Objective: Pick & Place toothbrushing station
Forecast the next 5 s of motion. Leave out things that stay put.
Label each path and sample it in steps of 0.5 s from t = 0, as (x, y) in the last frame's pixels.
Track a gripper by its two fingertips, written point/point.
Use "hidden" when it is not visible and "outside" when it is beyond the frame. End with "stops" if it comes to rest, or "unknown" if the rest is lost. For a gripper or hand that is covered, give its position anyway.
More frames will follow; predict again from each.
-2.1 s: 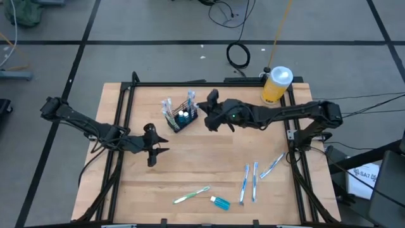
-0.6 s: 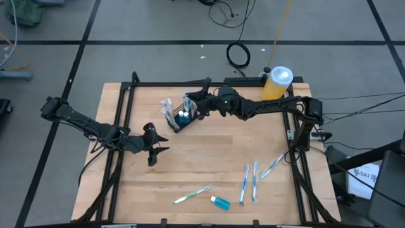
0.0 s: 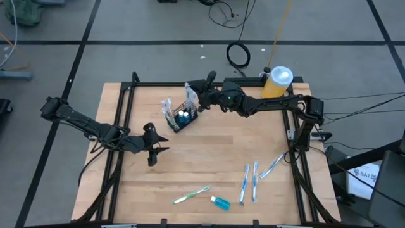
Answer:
robot's left gripper: (169, 141)/(170, 148) (169, 141)/(170, 148) (169, 141)/(170, 148) (169, 141)/(170, 148) (169, 141)/(170, 148) (168, 141)/(170, 148) (175, 151)/(175, 159) (190, 172)/(190, 181) (202, 186)/(203, 194) (206, 182)/(208, 190) (205, 180)/(207, 188)
robot's right gripper: (190, 83)/(190, 83) (191, 89)/(191, 89) (192, 97)/(192, 97) (190, 99)/(190, 98) (192, 96)/(193, 90) (200, 128)/(201, 119) (215, 164)/(215, 155) (220, 165)/(219, 157) (234, 170)/(234, 162) stops

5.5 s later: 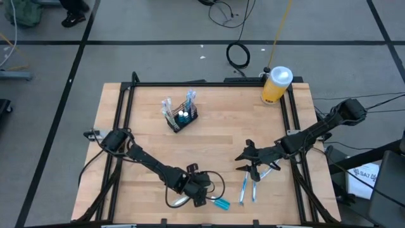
green wrapped toothbrush: (191, 196) (191, 192) (189, 187) (182, 170) (179, 149) (183, 137) (180, 117) (175, 115) (171, 113) stops
robot's left gripper: (205, 181)/(207, 188) (205, 184)/(206, 189) (205, 184)/(206, 186) (200, 164)/(201, 167) (181, 139)/(183, 142) (198, 129)/(199, 131) (185, 103)/(186, 105) (172, 105)/(173, 107) (175, 104)/(176, 106) (176, 105)/(178, 107) (174, 109)/(176, 111)

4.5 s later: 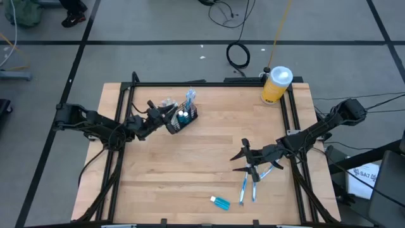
robot's left gripper: (176, 105)/(178, 107) (174, 109)/(176, 111) (168, 107)/(170, 109) (172, 111)/(175, 113) (172, 109)/(179, 115) (164, 111)/(172, 116) (177, 141)/(181, 150) (191, 159)/(192, 168) (208, 177)/(207, 186) (217, 186)/(215, 194) (214, 190)/(212, 198)

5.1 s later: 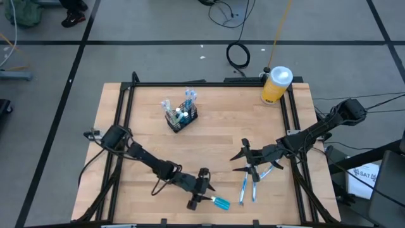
small blue mouthwash bottle: (220, 203) (220, 203) (221, 202) (219, 195) (215, 184) (204, 159) (194, 130) (185, 117) hidden hidden hidden
robot's left gripper: (215, 191)/(212, 200) (215, 195)/(213, 203) (215, 195)/(213, 201) (215, 196)/(213, 200) (208, 181)/(206, 185) (197, 159)/(195, 164) (188, 121)/(186, 124) (180, 96)/(177, 98) (176, 103)/(172, 105) (178, 108)/(175, 109) (181, 114)/(177, 114)
robot's right gripper: (233, 170)/(230, 161) (233, 170)/(230, 161) (233, 170)/(230, 161) (233, 170)/(230, 161) (233, 170)/(230, 161) (233, 170)/(230, 161) (229, 159)/(227, 150) (228, 151)/(227, 142) stops

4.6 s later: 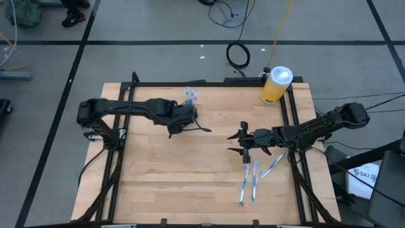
robot's left gripper: (179, 110)/(176, 110) (181, 113)/(177, 114) (182, 113)/(175, 115) (182, 111)/(175, 114) (178, 107)/(174, 113) (165, 106)/(169, 113) (173, 122)/(178, 129) (181, 118)/(186, 124) (177, 110)/(183, 116) (174, 106)/(180, 112) (171, 104)/(177, 109)

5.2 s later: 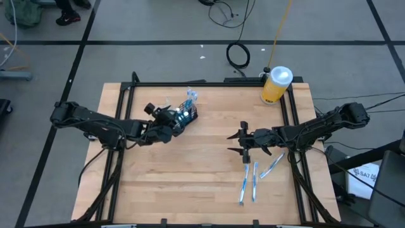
blue wrapped toothbrush: (254, 182) (254, 182) (254, 182) (254, 182) (254, 182) (254, 182) (254, 182) (254, 182) (254, 182) (251, 180) (247, 179)
robot's left gripper: (171, 105)/(177, 111) (171, 103)/(177, 109) (171, 115)/(176, 122) (175, 152)/(174, 160) (166, 148)/(164, 156) (167, 142)/(166, 150) (168, 137)/(167, 145) (168, 135)/(168, 143) (168, 140)/(167, 148) stops
robot's right gripper: (227, 148)/(227, 139) (227, 148)/(227, 139) (225, 146)/(225, 138) (223, 143)/(223, 134) (223, 137)/(224, 128) (220, 148)/(221, 140) (246, 173)/(251, 169) (268, 177)/(268, 169) (269, 176)/(266, 168) (266, 171)/(265, 170) (254, 164)/(253, 164)

